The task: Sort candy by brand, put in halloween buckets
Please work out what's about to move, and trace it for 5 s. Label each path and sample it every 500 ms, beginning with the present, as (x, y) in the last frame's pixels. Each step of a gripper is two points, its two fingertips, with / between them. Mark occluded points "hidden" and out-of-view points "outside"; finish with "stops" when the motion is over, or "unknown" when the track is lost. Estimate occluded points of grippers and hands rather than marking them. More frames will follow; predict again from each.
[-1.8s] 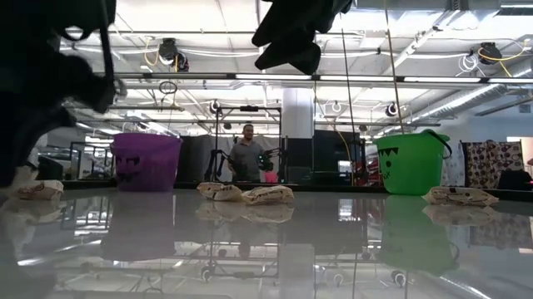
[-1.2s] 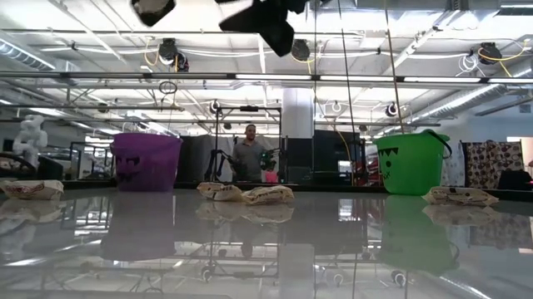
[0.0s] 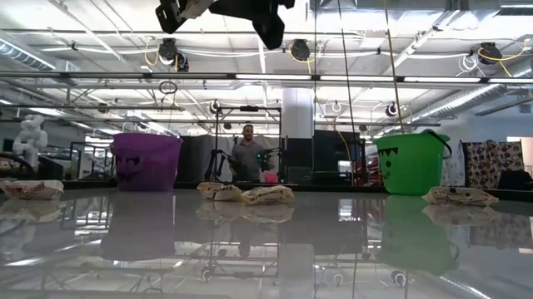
cream wrapped candy bar: (197, 7) (248, 38) (318, 74) (381, 100) (395, 124) (403, 130) hidden hidden hidden hidden hidden
cream wrapped candy bar: (267, 195) (267, 195) (267, 195) (267, 195) (267, 195) (267, 195) (267, 195) (267, 195) (267, 195) (267, 195) (252, 197)
robot's left gripper: outside (215, 15)/outside (160, 78)/(160, 60) (103, 102)/(102, 91) (113, 100)/(114, 88) (109, 100)/(109, 91) (100, 107)/(96, 102) (92, 135)/(85, 130) (97, 133)/(89, 127) (130, 114)/(119, 104) (128, 114)/(119, 103)
robot's right gripper: outside/(207, 10) (212, 12)/(212, 12) (318, 77)/(318, 78) (382, 100)/(382, 100) (397, 128)/(397, 128) (409, 131)/(411, 131) (401, 129)/(411, 129) (346, 107)/(354, 114) (282, 66)/(287, 77) (260, 109)/(266, 120) (259, 255)/(264, 256)

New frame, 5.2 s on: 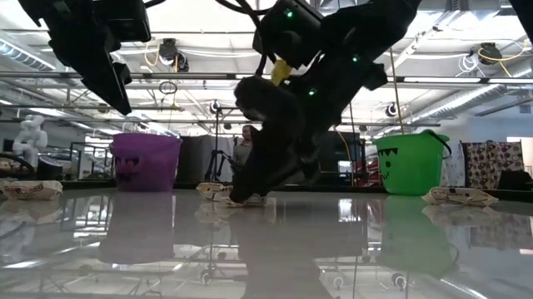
cream wrapped candy bar: (242, 198) (301, 158) (330, 114) (359, 114) (386, 124) (400, 128) hidden hidden hidden hidden hidden
robot's left gripper: (128, 114)/(119, 102) (152, 101)/(146, 86) (201, 76)/(199, 56) (218, 77)/(219, 53) (222, 82)/(228, 61) (222, 84)/(230, 62) (222, 84)/(230, 62) (209, 86)/(215, 62) (112, 122)/(104, 101) (127, 119)/(113, 104) (144, 119)/(135, 106)
robot's right gripper: (259, 239)/(261, 239) (295, 162)/(295, 162) (327, 110)/(327, 110) (354, 114)/(354, 114) (382, 127)/(382, 127) (400, 130)/(400, 130) (405, 132)/(407, 132) (383, 125)/(387, 127) (385, 93)/(387, 99) (445, 144)/(445, 146) (456, 179)/(455, 180)

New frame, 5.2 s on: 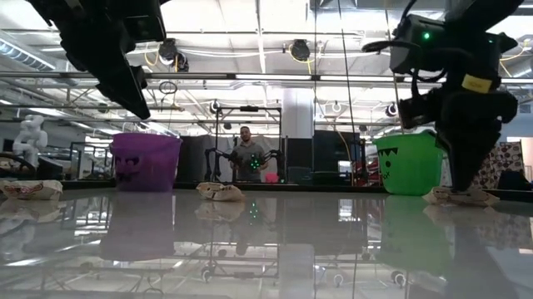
cream wrapped candy bar: (460, 196) (460, 196) (403, 131) (389, 99) (401, 108) hidden hidden hidden hidden hidden hidden
robot's left gripper: (146, 119)/(137, 105) (157, 110)/(150, 92) (188, 87)/(186, 65) (194, 88)/(194, 65) (193, 88)/(194, 63) (196, 91)/(199, 68) (190, 92)/(192, 69) (125, 136)/(123, 123) (40, 150)/(35, 151) (29, 115)/(28, 111) (36, 107)/(41, 101)
robot's right gripper: (464, 193)/(462, 194) (462, 196)/(461, 196) (404, 133)/(404, 133) (390, 98)/(390, 98) (400, 107)/(401, 107) (402, 109)/(405, 108) (358, 95)/(362, 99) (285, 28)/(286, 36) (182, 64)/(183, 72) (74, 131)/(86, 140) (33, 166)/(64, 178)

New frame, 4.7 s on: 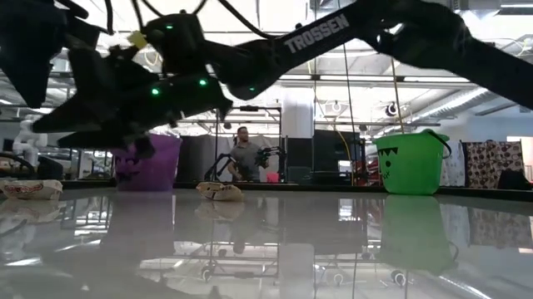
cream wrapped candy bar: (32, 189) (29, 188) (27, 188) (86, 167) (228, 122) (343, 106) (402, 122) (419, 132) hidden hidden hidden
robot's left gripper: (34, 109)/(38, 103) (42, 107)/(48, 101) (47, 107)/(53, 101) (58, 107)/(65, 101) (92, 107)/(99, 100) (110, 106)/(119, 98) (123, 117)/(134, 113) (120, 123)/(129, 119) (112, 124)/(118, 120) (116, 123)/(116, 120) (108, 138)/(100, 140)
robot's right gripper: (39, 129)/(61, 143) (45, 178)/(74, 188) (43, 198)/(61, 204) (106, 188)/(106, 188) (249, 105)/(249, 105) (358, 101)/(358, 101) (418, 119)/(418, 119) (423, 128)/(425, 127) (418, 127)/(424, 124) (328, 44)/(333, 53) outside/(223, 9)

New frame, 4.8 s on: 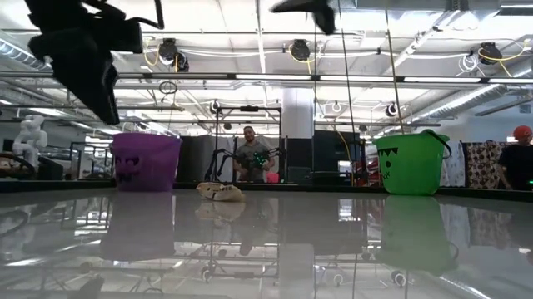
robot's left gripper: (117, 124)/(112, 123) (95, 148)/(83, 151) (75, 146)/(53, 151) (76, 146)/(55, 150) (81, 144)/(62, 148) (82, 144)/(63, 148) (77, 146)/(58, 149) (92, 139)/(78, 144) (94, 138)/(82, 143) (97, 137)/(86, 141) (99, 135)/(89, 140)
robot's right gripper: outside/(273, 12) (142, 42)/(152, 59) outside outside outside outside outside outside outside outside outside

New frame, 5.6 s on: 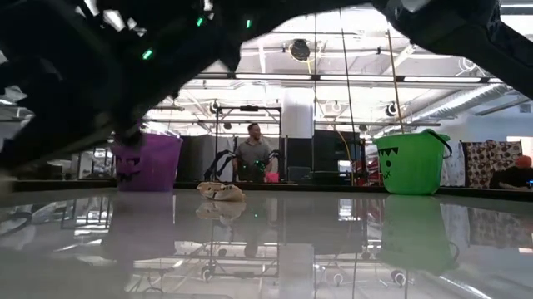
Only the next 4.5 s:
cream wrapped candy bar: (3, 184) (207, 138) (297, 91) (367, 96) (408, 132) hidden hidden hidden hidden hidden
robot's left gripper: (100, 137)/(91, 142) (100, 144)/(94, 150) (123, 150)/(121, 149) (157, 142)/(164, 139) (178, 130)/(189, 124) (180, 131)/(191, 122) (185, 128)/(193, 118) (175, 134)/(181, 124) stops
robot's right gripper: outside (219, 120)/(219, 120) (304, 81)/(304, 81) (372, 83)/(372, 83) (413, 125)/(413, 125) (425, 132)/(425, 132) (426, 129)/(429, 127) (382, 96)/(389, 99) (326, 57)/(326, 67) (288, 58)/(284, 70)

